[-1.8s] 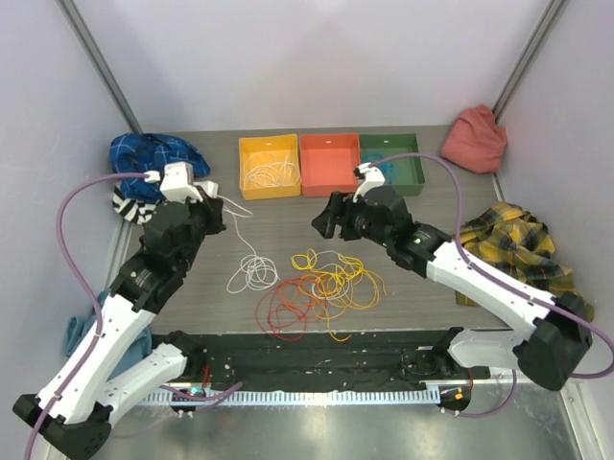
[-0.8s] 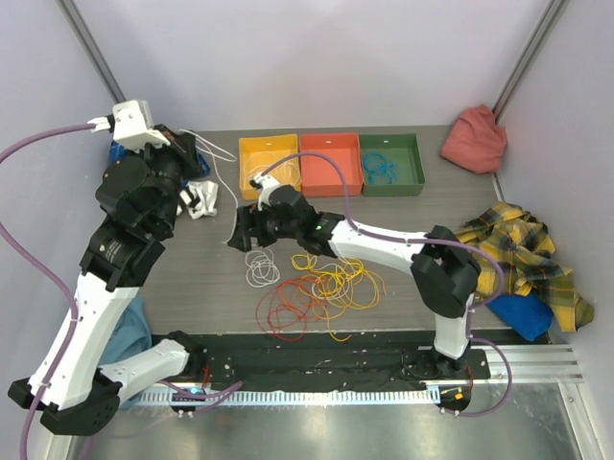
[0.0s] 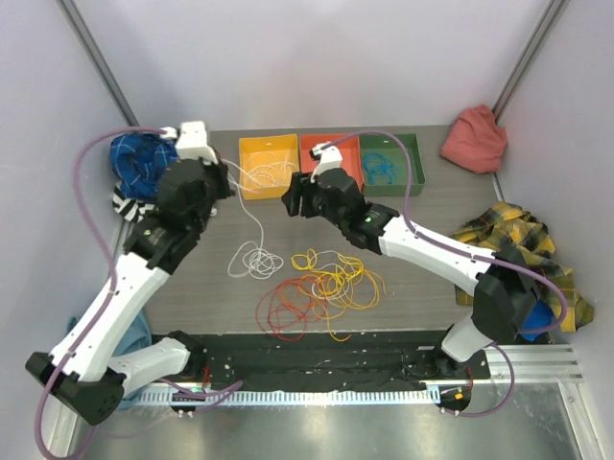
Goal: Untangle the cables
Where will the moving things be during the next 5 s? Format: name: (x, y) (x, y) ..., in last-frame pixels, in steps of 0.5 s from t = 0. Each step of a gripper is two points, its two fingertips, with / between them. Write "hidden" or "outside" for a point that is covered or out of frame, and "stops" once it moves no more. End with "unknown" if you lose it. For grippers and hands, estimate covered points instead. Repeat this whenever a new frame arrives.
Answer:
long white cable: (252, 237) (267, 255) (268, 266) (270, 271) (269, 248) (266, 182) (253, 182) (265, 177) (263, 123) (257, 139) (264, 132)
robot's left gripper: (225, 165)/(225, 165) (257, 201)/(257, 201) (253, 242)/(264, 243) (249, 253)/(262, 254) (255, 261)/(256, 261) (233, 145)/(233, 145) (197, 99)/(198, 99) (226, 58)/(227, 58) (206, 16)/(207, 16) (226, 45)/(226, 45) (220, 5)/(221, 5)
robot's right gripper: (283, 199)/(303, 195) (300, 225)/(320, 220) (309, 226)/(330, 222) (310, 229)/(332, 224) (313, 231)/(334, 226) (313, 231)/(334, 226) (313, 232)/(334, 228) (323, 226)/(345, 222) (330, 214)/(353, 210) (336, 218)/(360, 214) (337, 224)/(360, 220)

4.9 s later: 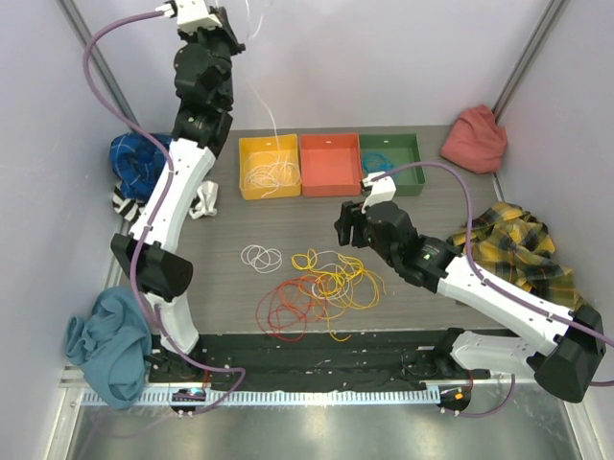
long white cable: (264, 132) (261, 132) (271, 159) (272, 165) stops
short white cable: (261, 258) (261, 258) (261, 258) (261, 258) (261, 258) (261, 258) (262, 258) (263, 255) (267, 245) (268, 239) (272, 236)
robot's left gripper: (222, 8)/(222, 8) (222, 7)/(222, 7) (262, 103)/(262, 103) (249, 135)/(279, 131) (221, 141)/(255, 130) (240, 242)/(263, 235) (240, 256)/(261, 250) (249, 257)/(249, 257) (253, 240)/(253, 240) stops
robot's right gripper: (337, 224)/(360, 219) (339, 228)/(362, 223) (342, 231)/(365, 226) (345, 229)/(368, 225) (345, 227)/(368, 224) (341, 232)/(364, 229) (342, 236)/(364, 233) (342, 238)/(364, 235) (304, 255)/(325, 252) (283, 240)/(301, 238) (282, 245)/(292, 244)

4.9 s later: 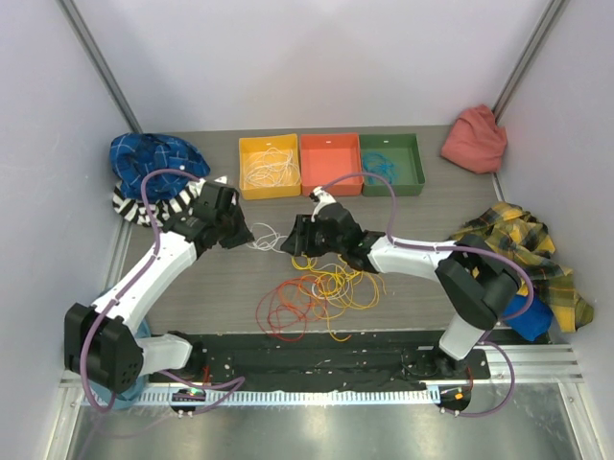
short white cable: (267, 239) (290, 226) (302, 208) (304, 199) (306, 199) (307, 199) (308, 198) (313, 206) (313, 211) (314, 203) (316, 196)
robot's left gripper: (252, 238)/(252, 238) (250, 238)/(251, 237) (230, 226)/(260, 213) (263, 194)/(285, 188) (297, 208)/(320, 209) (285, 206)/(309, 206) (303, 211)/(313, 211) (298, 209)/(321, 209) (313, 218)/(330, 217) (318, 220)/(318, 220) (250, 222)/(250, 222)
robot's right gripper: (282, 248)/(295, 247) (291, 238)/(292, 238) (317, 184)/(318, 184) (315, 193)/(316, 193) (313, 196)/(313, 196) (316, 195)/(317, 195) (316, 201)/(317, 201) (322, 198)/(323, 197) (322, 198)/(322, 198) (328, 189)/(329, 189) (386, 159)/(387, 159)

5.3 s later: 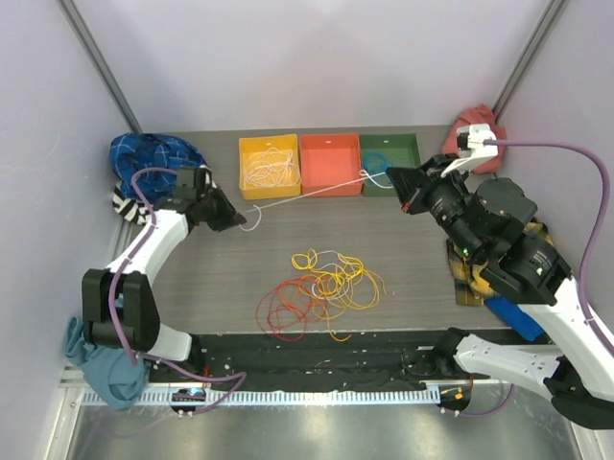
short white cable: (317, 194) (313, 184) (287, 182) (287, 197) (282, 203) (281, 205) (275, 154) (273, 159) (273, 166) stops
robot's left gripper: (242, 221)/(242, 220) (234, 207)/(234, 207) (262, 169)/(262, 169) (280, 180)/(284, 177) (296, 186)/(305, 184) (303, 190)/(303, 190) (277, 131)/(278, 131) (254, 153)/(279, 147) (242, 167)/(272, 158) (242, 239)/(272, 232) (229, 255)/(257, 245)
robot's right gripper: (395, 165)/(396, 165) (392, 158)/(393, 158) (326, 157)/(327, 157) (299, 168)/(300, 168) (290, 170)/(290, 170) (279, 170)/(307, 169) (351, 165)/(384, 165) (352, 193)/(388, 191) (348, 207)/(384, 206) (332, 241)/(349, 240) (309, 251)/(320, 249)

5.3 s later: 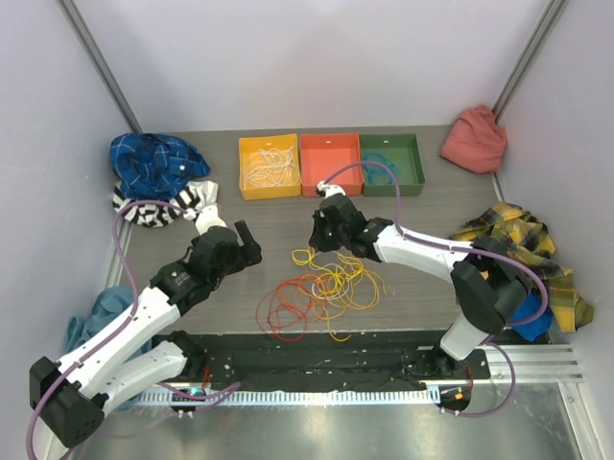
bright yellow cable: (327, 269) (334, 213) (341, 192) (347, 176) (368, 163) (422, 151) (439, 154) (415, 162) (407, 166) (385, 173) (311, 152)
thin orange-yellow cable: (354, 285) (354, 279) (352, 256) (352, 239) (354, 239) (367, 243) (383, 254) (387, 264) (385, 263) (373, 255) (315, 222)
robot's left gripper: (230, 255)/(258, 246) (233, 254)/(261, 245) (260, 230)/(286, 220) (306, 201)/(329, 206) (340, 182)/(364, 197) (325, 194)/(352, 206) (333, 213)/(358, 223) (375, 220)/(394, 240) (388, 208)/(409, 224) (391, 201)/(391, 201) (335, 99)/(336, 99)
robot's right gripper: (312, 243)/(313, 243) (334, 141)/(334, 141) (367, 113)/(367, 113) (369, 115)/(370, 115) (372, 120)/(373, 120) (482, 80)/(483, 80) (488, 85)/(489, 85) (455, 96)/(456, 96) (441, 100)/(441, 100) (429, 112)/(429, 112) (366, 168)/(380, 169)

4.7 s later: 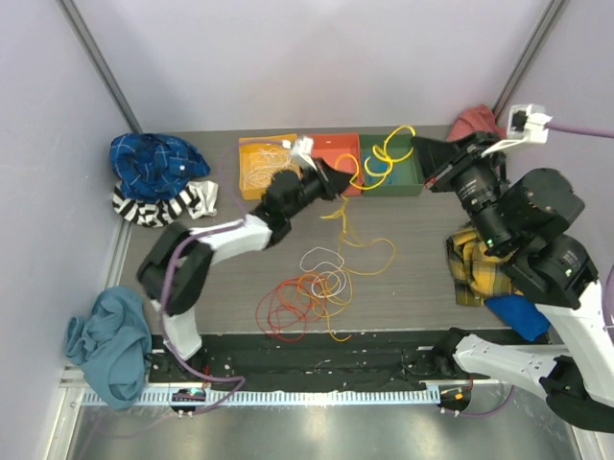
bright yellow cable: (367, 177) (257, 127) (274, 160) (285, 151) (289, 156) (290, 158) (291, 159) (282, 161) (275, 167) (246, 160) (236, 142)
thin orange-yellow cable: (362, 248) (271, 197) (253, 247) (273, 246) (274, 246) (275, 246) (275, 246) (294, 233) (353, 197) (472, 189) (446, 207)
robot's left gripper: (356, 175)/(357, 175) (287, 72)/(287, 72) (301, 88)/(301, 88) (298, 81)/(299, 81) (303, 82)/(304, 82) (303, 85)/(304, 85) (308, 91)/(309, 91) (299, 93)/(300, 93) (275, 84)/(276, 84) (231, 99)/(232, 98) (239, 107)/(239, 107)
robot's right gripper: (412, 137)/(415, 137) (338, 187)/(365, 187) (304, 212)/(332, 207) (282, 234)/(306, 224) (272, 244)/(294, 233) (281, 242)/(309, 228) (285, 247)/(314, 233) (298, 242)/(299, 241) (383, 183)/(384, 183) (501, 162)/(502, 162) (488, 170)/(489, 170)

